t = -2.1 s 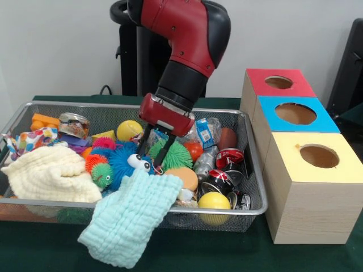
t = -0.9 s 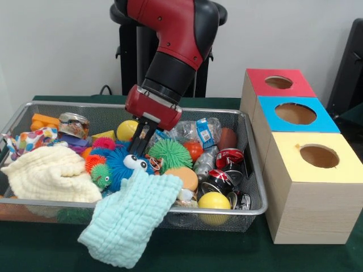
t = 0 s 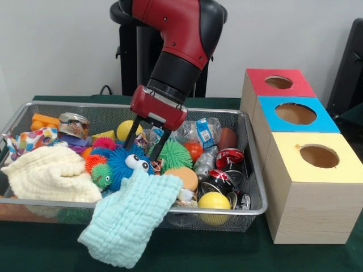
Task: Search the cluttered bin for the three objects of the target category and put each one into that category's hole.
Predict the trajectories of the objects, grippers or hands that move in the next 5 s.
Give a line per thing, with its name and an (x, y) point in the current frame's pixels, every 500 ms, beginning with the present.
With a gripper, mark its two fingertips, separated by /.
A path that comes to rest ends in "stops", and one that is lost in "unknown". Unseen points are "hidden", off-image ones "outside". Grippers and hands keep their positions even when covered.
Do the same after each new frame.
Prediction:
blue spiky ball with eyes: (130, 168) (130, 168) (130, 168) (127, 170) (122, 169) (123, 170) (128, 171) (126, 171) (122, 171) (129, 172) (132, 169)
gripper: (146, 157)/(127, 149) (148, 157)/(129, 149) (166, 158)/(147, 150) (157, 163)/(139, 154) (126, 165)/(107, 156) (133, 168)/(115, 160) (147, 170)/(128, 161) (141, 169)/(122, 160) (130, 173)/(112, 164) (143, 175)/(125, 166) (151, 166)/(133, 156)

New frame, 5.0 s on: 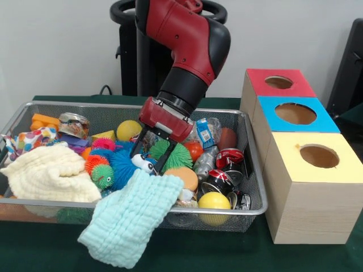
blue spiky ball with eyes: (132, 169) (131, 169) (131, 168) (130, 168) (130, 168) (133, 165) (150, 150) (163, 130) (170, 111) (179, 98) (183, 93)
orange striped plush tiger: (155, 171) (155, 171) (154, 171) (152, 169) (151, 168) (153, 162) (166, 130) (186, 109) (202, 93) (205, 69) (217, 69)
gripper: (151, 167)/(133, 157) (150, 163)/(132, 153) (150, 165)/(132, 156) (146, 166)/(132, 157) (139, 161)/(139, 161) (141, 159)/(141, 159) (148, 127)/(148, 127) (163, 99)/(163, 99) (174, 79)/(174, 79) (181, 59)/(181, 59) (188, 52)/(188, 52)

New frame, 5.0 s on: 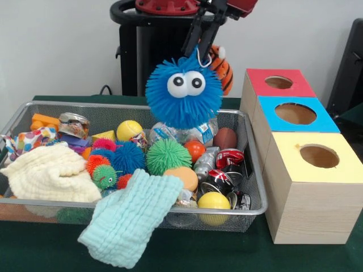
blue spiky ball with eyes: (184, 93) (213, 97) (236, 97) (230, 92) (218, 87) (199, 90) (169, 107) (172, 117) (184, 122) (171, 129) (162, 140)
orange striped plush tiger: (218, 70) (239, 67) (261, 67) (253, 64) (241, 61) (221, 65) (191, 86) (191, 96) (200, 101) (188, 109) (179, 120)
gripper: (189, 52)/(189, 52) (218, 56)/(218, 56) (241, 56)/(241, 56) (231, 53)/(231, 53) (220, 48)/(220, 48) (194, 53)/(194, 53) (167, 75)/(167, 75) (171, 88)/(171, 88) (182, 93)/(182, 93) (170, 102)/(170, 102) (161, 112)/(161, 112)

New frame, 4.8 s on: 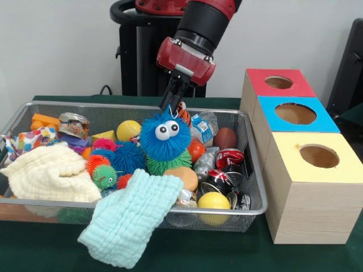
blue spiky ball with eyes: (165, 137) (157, 143) (153, 150) (160, 152) (159, 156) (149, 163) (146, 165) stops
orange striped plush tiger: (181, 116) (176, 125) (175, 131) (184, 134) (189, 146) (187, 160) stops
gripper: (164, 108)/(164, 108) (156, 116)/(156, 116) (153, 122)/(153, 122) (155, 122)/(155, 122) (170, 129)/(163, 124) (163, 133)/(140, 117) (163, 133)/(139, 116) (211, 128)/(188, 111) (168, 141)/(145, 126) (146, 143)/(124, 128) (172, 146)/(151, 132)

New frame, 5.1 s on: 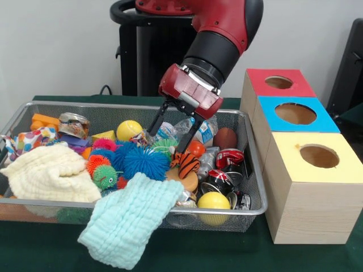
gripper: (173, 146)/(152, 132) (163, 146)/(142, 132) (168, 147)/(147, 133) (184, 137)/(164, 123) (189, 129)/(167, 115) (180, 144)/(160, 130) (178, 153)/(159, 139) (189, 156)/(172, 143) (184, 157)/(166, 144) (171, 160)/(154, 146) (175, 164)/(158, 151)

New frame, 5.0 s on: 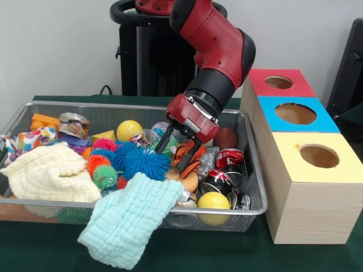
gripper: (175, 164)/(159, 151) (179, 165)/(163, 151) (191, 163)/(175, 150) (198, 163)/(182, 149) (198, 163)/(182, 149) (193, 163)/(177, 149) (182, 164)/(166, 151) (181, 165)/(165, 151) (182, 164)/(167, 150) (172, 151)/(171, 151) (168, 148)/(168, 148)

